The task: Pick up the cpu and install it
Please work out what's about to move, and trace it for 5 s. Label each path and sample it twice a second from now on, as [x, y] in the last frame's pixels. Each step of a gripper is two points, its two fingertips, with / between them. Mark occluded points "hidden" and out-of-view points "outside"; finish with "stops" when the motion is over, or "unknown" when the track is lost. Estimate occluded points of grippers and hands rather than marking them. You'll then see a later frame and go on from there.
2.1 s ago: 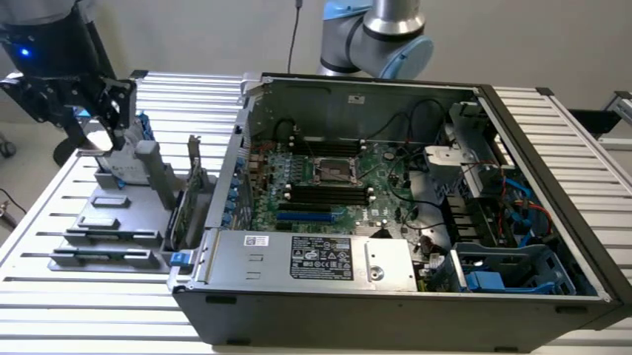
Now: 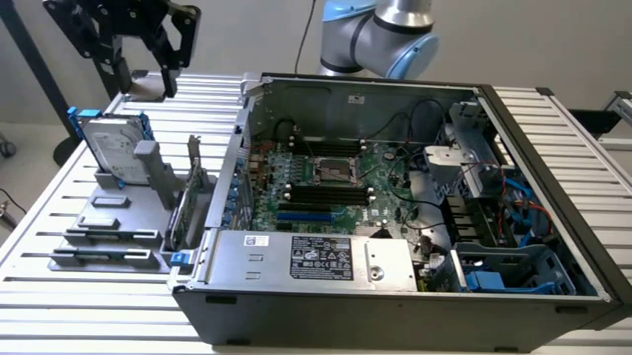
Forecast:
silver square cpu: [147, 88] [167, 90] [187, 93] [206, 95] [227, 99] [247, 103] [266, 106] [283, 108] [300, 110] [316, 111] [328, 114]
gripper: [169, 94]/[130, 91] [188, 94]/[149, 91] [207, 95]/[168, 91] [226, 99]/[189, 96] [246, 103]/[210, 100] [265, 107]/[230, 105] [283, 111]/[249, 108] [300, 113]/[267, 111] [316, 115]/[284, 112] [330, 115]/[299, 113] [341, 117]/[312, 114]

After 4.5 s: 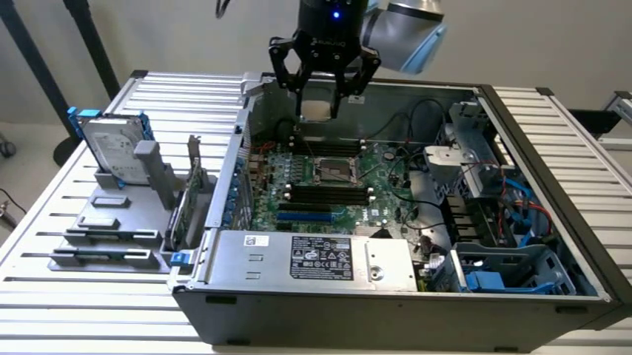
silver square cpu: [316, 111] [328, 114] [339, 116] [342, 117] stops
gripper: [330, 115]/[299, 113] [341, 117]/[312, 114] [352, 120]/[324, 118] [357, 121]/[329, 119] stops

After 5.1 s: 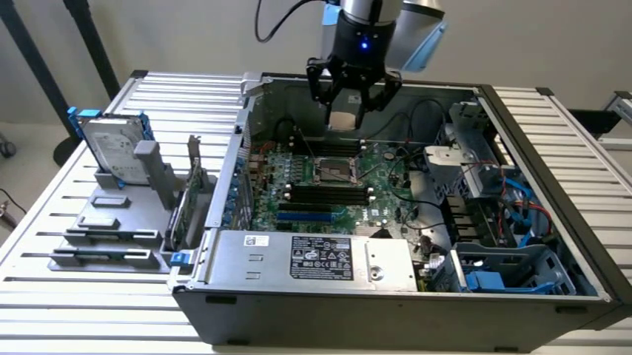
silver square cpu: [342, 121] [341, 125] [341, 129] [341, 132] [341, 136] [340, 139] [340, 143] [340, 146] stops
gripper: [355, 126]/[328, 122] [354, 130]/[328, 125] [354, 134]/[329, 127] [354, 138]/[329, 130] [353, 142]/[330, 133] [352, 146]/[330, 135] [352, 150]/[331, 138] [351, 153]/[332, 141] [351, 157]/[333, 143] stops

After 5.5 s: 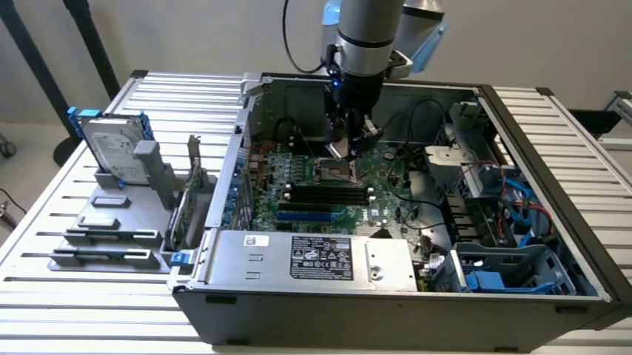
gripper: [350, 159]/[337, 142] [350, 159]/[339, 142] [349, 159]/[340, 142] [349, 160]/[342, 142] [349, 161]/[344, 143] [348, 163]/[345, 145] [343, 164]/[341, 146] [337, 164]/[335, 147] stops

